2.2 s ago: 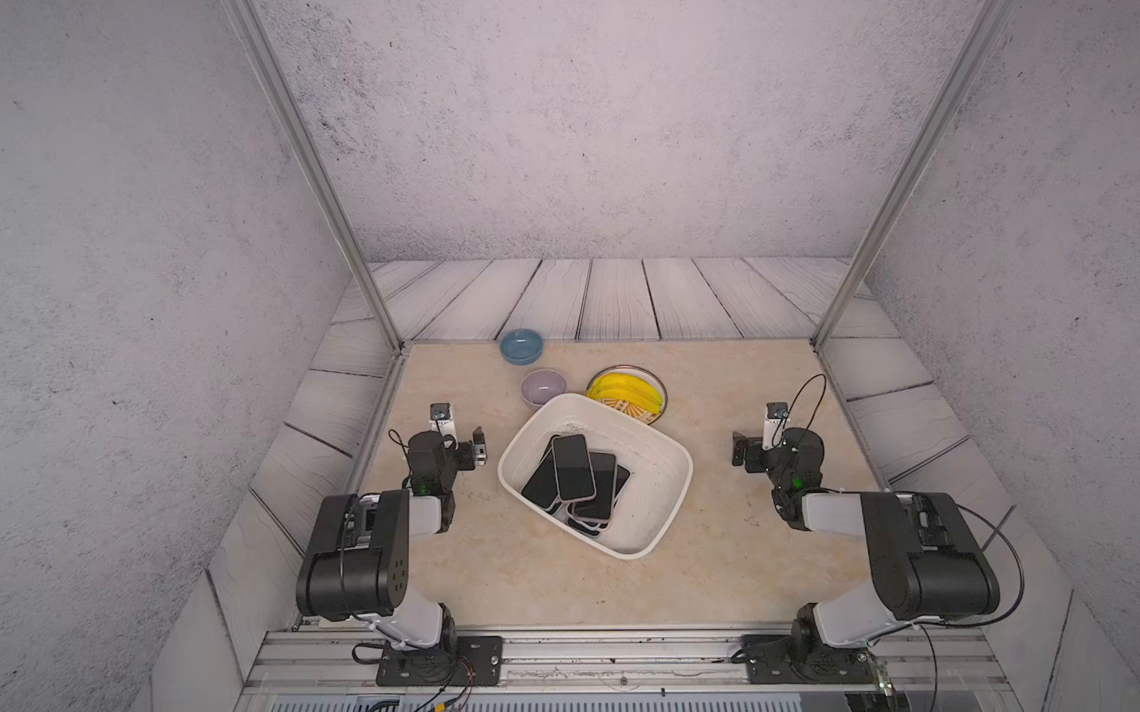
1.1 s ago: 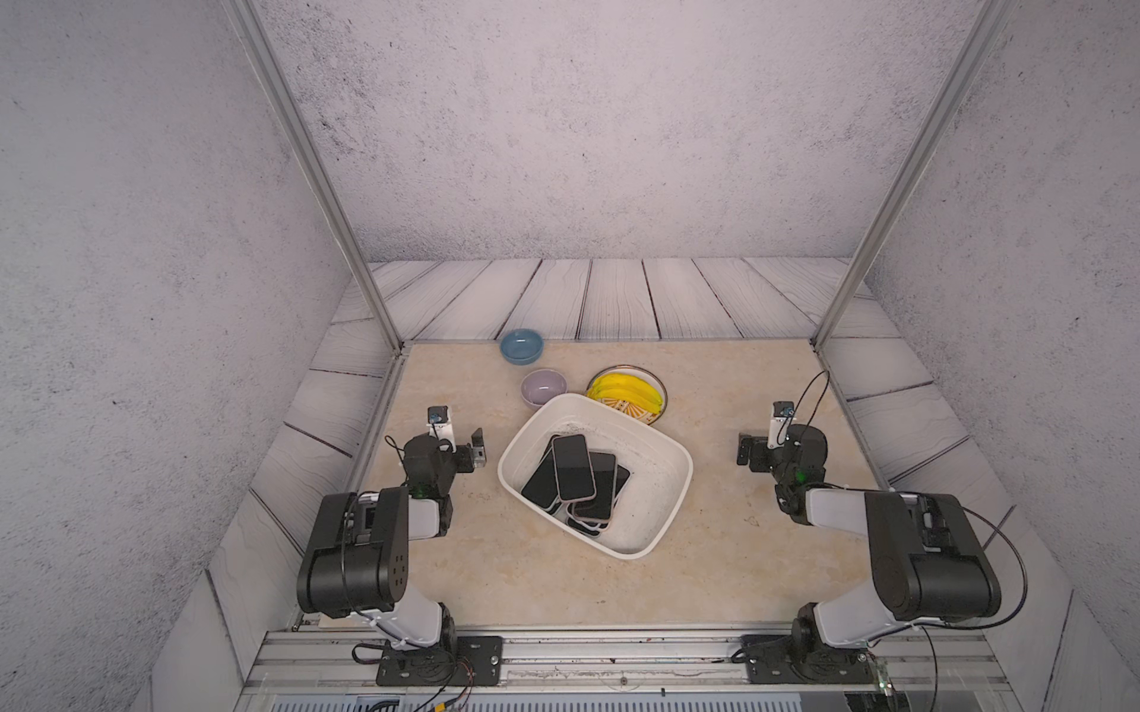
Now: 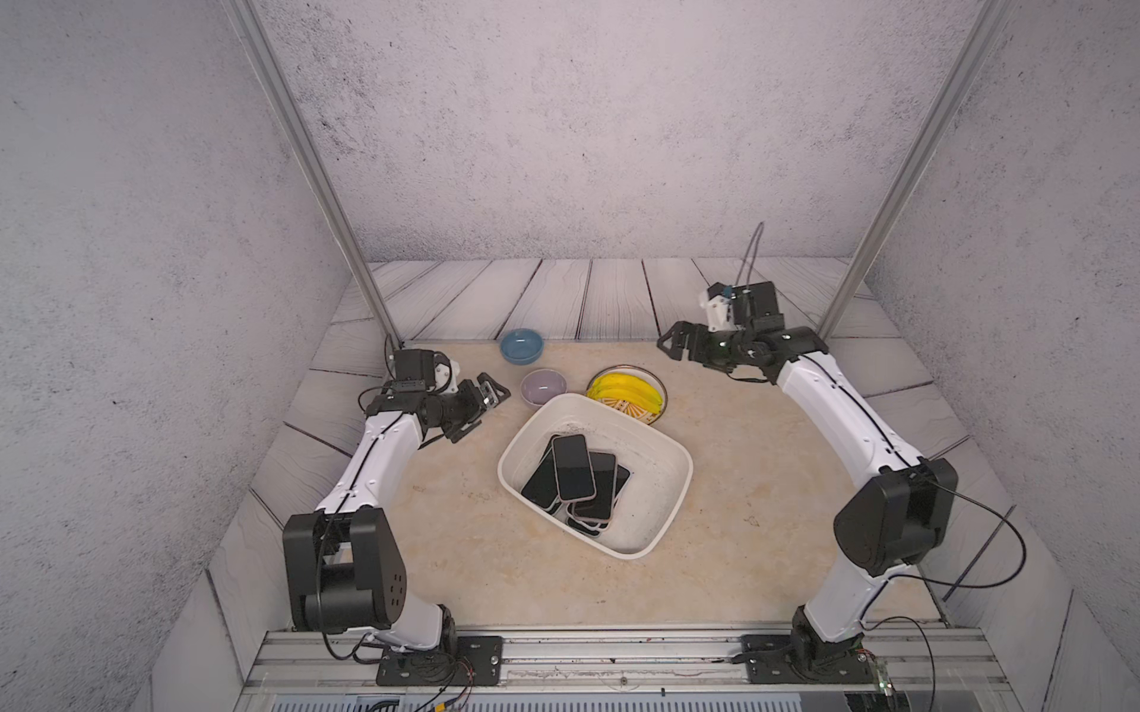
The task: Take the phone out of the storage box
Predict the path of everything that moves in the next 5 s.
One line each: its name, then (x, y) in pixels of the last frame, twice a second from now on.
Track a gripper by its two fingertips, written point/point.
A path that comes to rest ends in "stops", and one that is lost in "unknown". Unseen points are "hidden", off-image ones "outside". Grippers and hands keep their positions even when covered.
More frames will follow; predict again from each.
white storage box: (595, 475) (595, 475) (595, 475) (595, 475) (595, 475) (595, 475) (595, 475) (599, 470) (603, 464) (609, 453) (615, 441)
black phone with pink case: (572, 466) (572, 466) (572, 466) (572, 466) (576, 468) (587, 471) (598, 473) (666, 456) (720, 447) (722, 473) (724, 499)
black phone with beige edge: (593, 486) (593, 486) (593, 486) (593, 486) (593, 486) (593, 486) (593, 486) (598, 482) (604, 477) (611, 465) (619, 454)
black phone with lilac case: (590, 495) (590, 495) (590, 495) (590, 495) (590, 495) (590, 495) (590, 495) (595, 490) (600, 484) (610, 471) (619, 459)
robot's left gripper: (481, 420)/(509, 393) (508, 458)/(541, 434) (478, 472)/(520, 450) (453, 482)/(499, 464) (449, 486)/(497, 470) (452, 492)/(499, 475) (490, 519)/(532, 499) (539, 540)/(578, 524) (585, 534)/(626, 522) (620, 516)/(659, 504) (604, 493)/(643, 488)
robot's right gripper: (656, 344)/(692, 354) (606, 444)/(639, 449) (575, 471)/(619, 462) (554, 468)/(597, 455) (552, 476)/(595, 463) (557, 478)/(591, 467) (582, 479)/(617, 467) (653, 413)/(692, 413) (719, 452)/(761, 459) (728, 510)/(769, 517) (711, 520)/(750, 521)

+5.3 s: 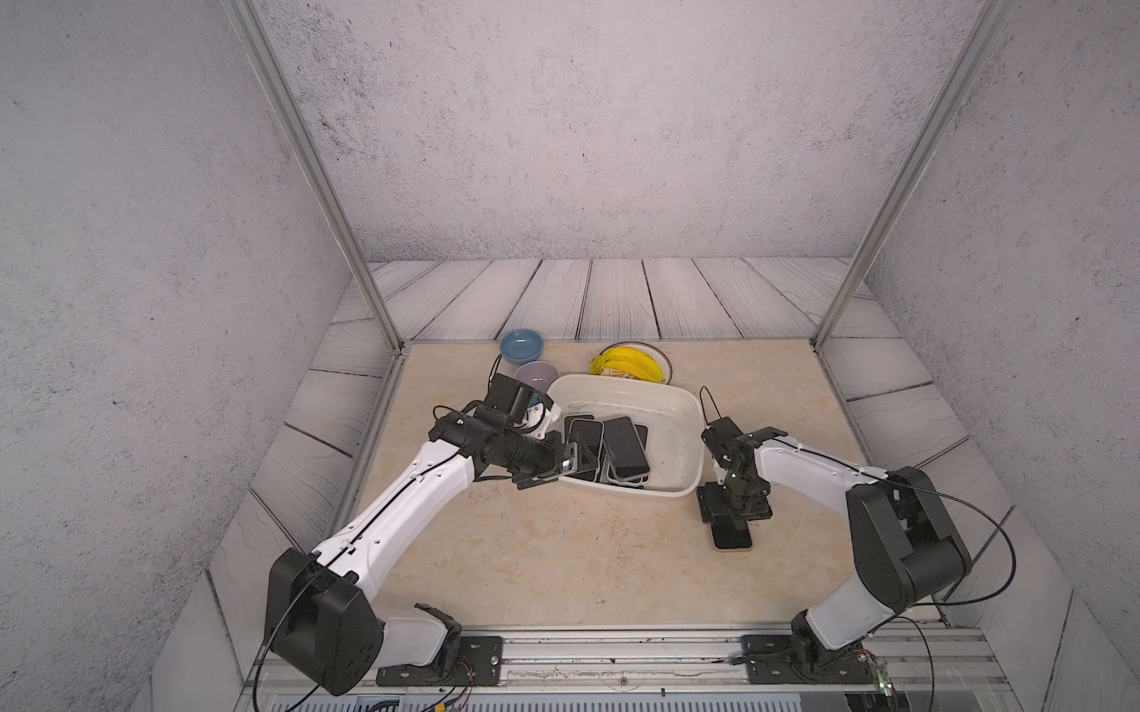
black phone with pale edge: (584, 450) (584, 450) (584, 450) (584, 450) (584, 450) (584, 450) (584, 450) (584, 449) (580, 442) (560, 457) (528, 502)
robot's left gripper: (559, 478)/(597, 465) (552, 483)/(592, 472) (527, 482)/(572, 474) (540, 431)/(585, 441) (560, 438)/(600, 454) (565, 444)/(604, 459) (566, 444)/(603, 457) (567, 450)/(600, 460) (564, 448)/(596, 459) (549, 437)/(585, 448) (504, 511)/(543, 516)
robot's right gripper: (707, 521)/(746, 518) (708, 532)/(754, 529) (707, 429)/(758, 434) (679, 429)/(724, 440) (682, 430)/(728, 439) (683, 433)/(729, 440) (683, 434)/(728, 440) (684, 437)/(730, 443) (684, 438)/(730, 444) (671, 423)/(712, 432) (660, 425)/(700, 436)

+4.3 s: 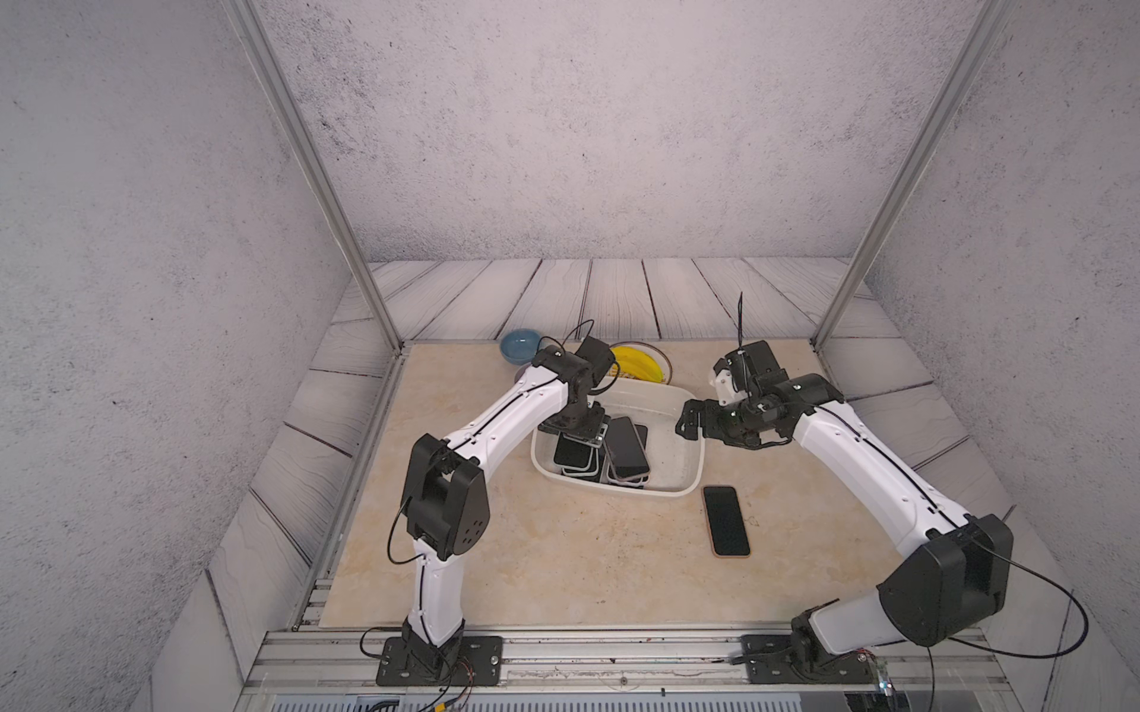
black phone with pale edge: (577, 438) (534, 485) (523, 529) (523, 539) stops
robot's left gripper: (560, 432)/(594, 443) (516, 479)/(554, 488) (503, 539)/(542, 539) (509, 541)/(546, 542) (504, 545)/(541, 549) (502, 544)/(542, 550) (505, 529)/(548, 532) (498, 484)/(544, 479) (493, 485)/(539, 478) (491, 490)/(537, 483) (489, 495)/(536, 487)
robot's right gripper: (677, 429)/(721, 437) (662, 425)/(702, 436) (655, 423)/(693, 436) (658, 429)/(696, 442) (659, 431)/(697, 444) (659, 431)/(697, 444) (655, 439)/(692, 453) (630, 444)/(670, 444) (604, 452)/(645, 446) stops

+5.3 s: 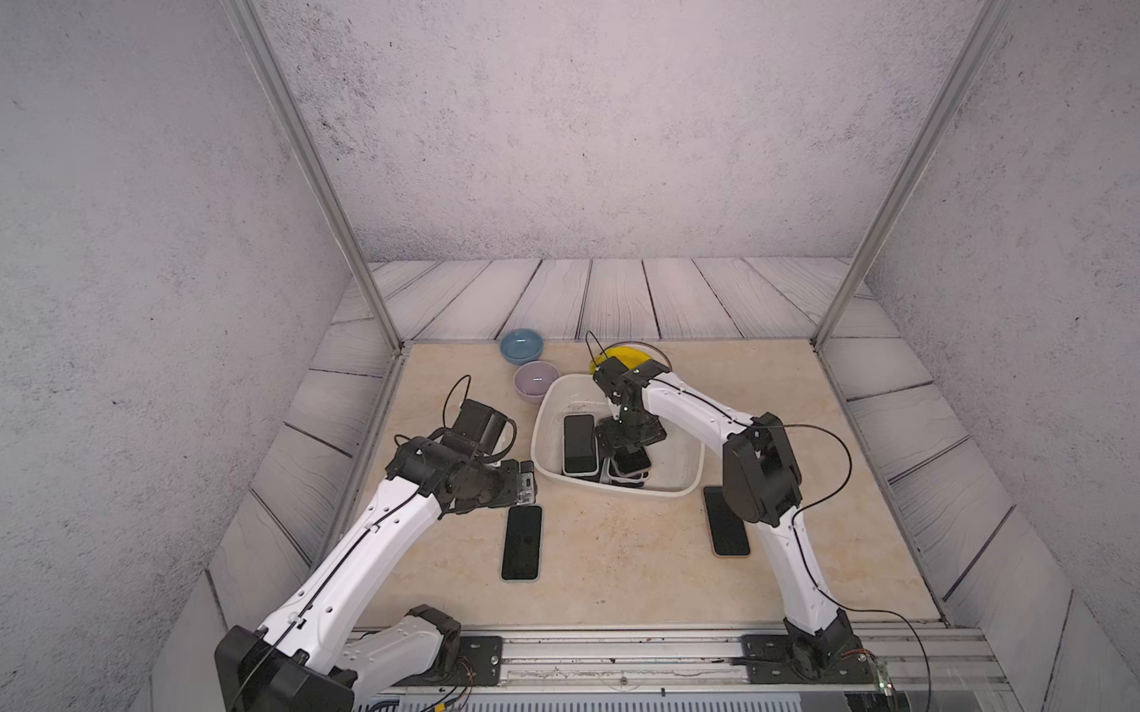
black phone with beige edge: (625, 445) (630, 441) (639, 434) (649, 437) (690, 498) (718, 554) (703, 547) (698, 540) (692, 536) (685, 536) (682, 539)
robot's left gripper: (488, 497)/(535, 490) (489, 498)/(535, 491) (494, 495)/(540, 488) (502, 496)/(547, 488) (532, 499)/(572, 488) (540, 498)/(578, 486) (537, 504)/(575, 493) stops
robot's right gripper: (608, 455)/(646, 443) (612, 454)/(646, 444) (623, 444)/(658, 435) (629, 444)/(666, 439) (670, 505)/(709, 504) (700, 567)/(743, 572) (678, 552)/(720, 559) (673, 546)/(714, 549) (673, 541)/(714, 541) (665, 545)/(705, 543) (658, 546)/(701, 544)

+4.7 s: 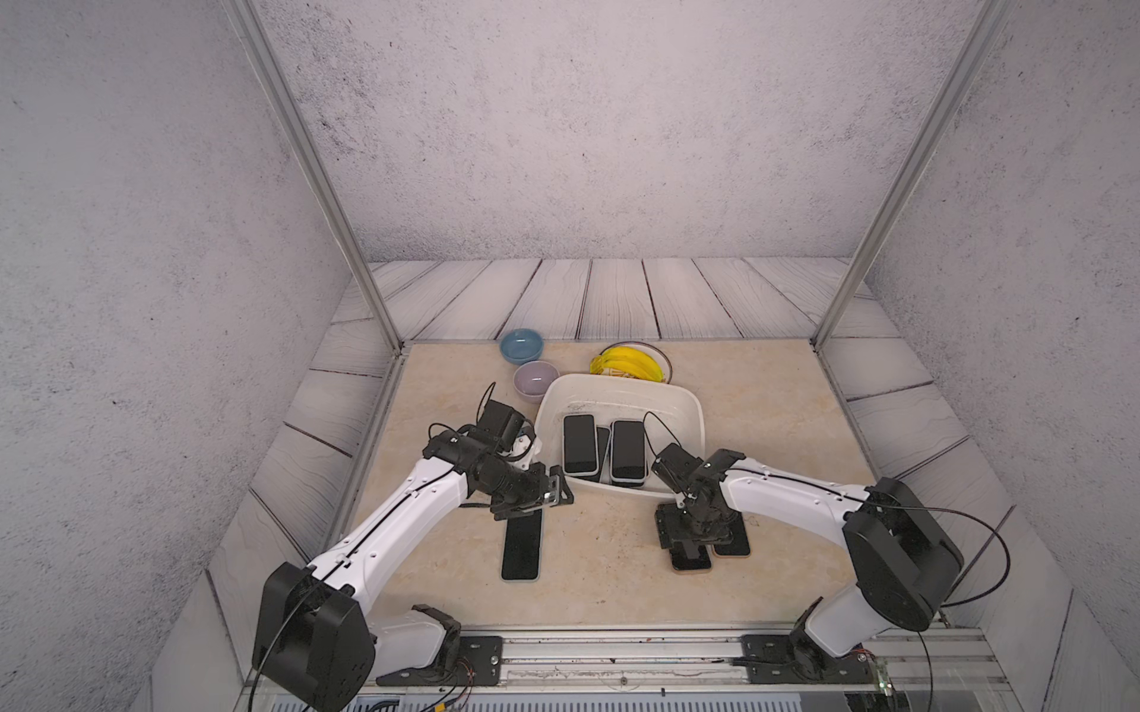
robot's left gripper: (532, 511)/(572, 500) (532, 511)/(571, 500) (531, 509)/(570, 498) (528, 468)/(570, 462) (556, 437)/(597, 442) (559, 441)/(600, 451) (561, 443)/(602, 453) (562, 447)/(602, 454) (563, 447)/(597, 452) (561, 441)/(595, 445) (548, 437)/(585, 440)
robot's right gripper: (664, 545)/(705, 543) (656, 545)/(700, 543) (678, 509)/(729, 507) (641, 462)/(690, 461) (667, 448)/(713, 458) (675, 449)/(719, 459) (672, 449)/(716, 460) (671, 450)/(715, 460) (671, 450)/(715, 461) (669, 450)/(713, 461) (657, 442)/(696, 454)

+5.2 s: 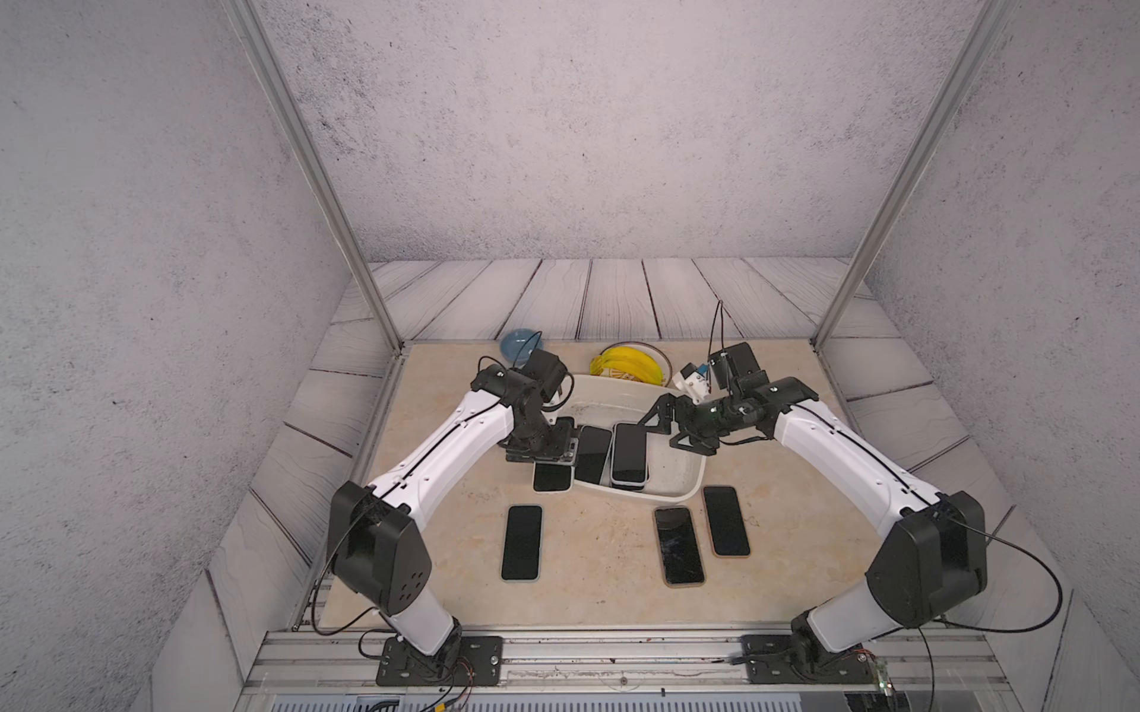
black phone with white case: (554, 456) (554, 484) (559, 490) (561, 483) (568, 484) (595, 506) (583, 541) (570, 536) (561, 539) stops
robot's left gripper: (537, 460)/(575, 462) (535, 495)/(571, 501) (544, 494)/(579, 500) (546, 487)/(581, 493) (544, 481)/(586, 488) (483, 473)/(533, 470) (459, 483)/(512, 479) stops
robot's right gripper: (639, 427)/(670, 444) (606, 415)/(628, 434) (576, 439)/(594, 449) (568, 451)/(578, 456) (571, 453)/(574, 455) (603, 482)/(608, 483) (581, 511)/(585, 511) (567, 506)/(572, 507) (559, 511)/(564, 512) (556, 514)/(561, 515) (551, 521)/(566, 523)

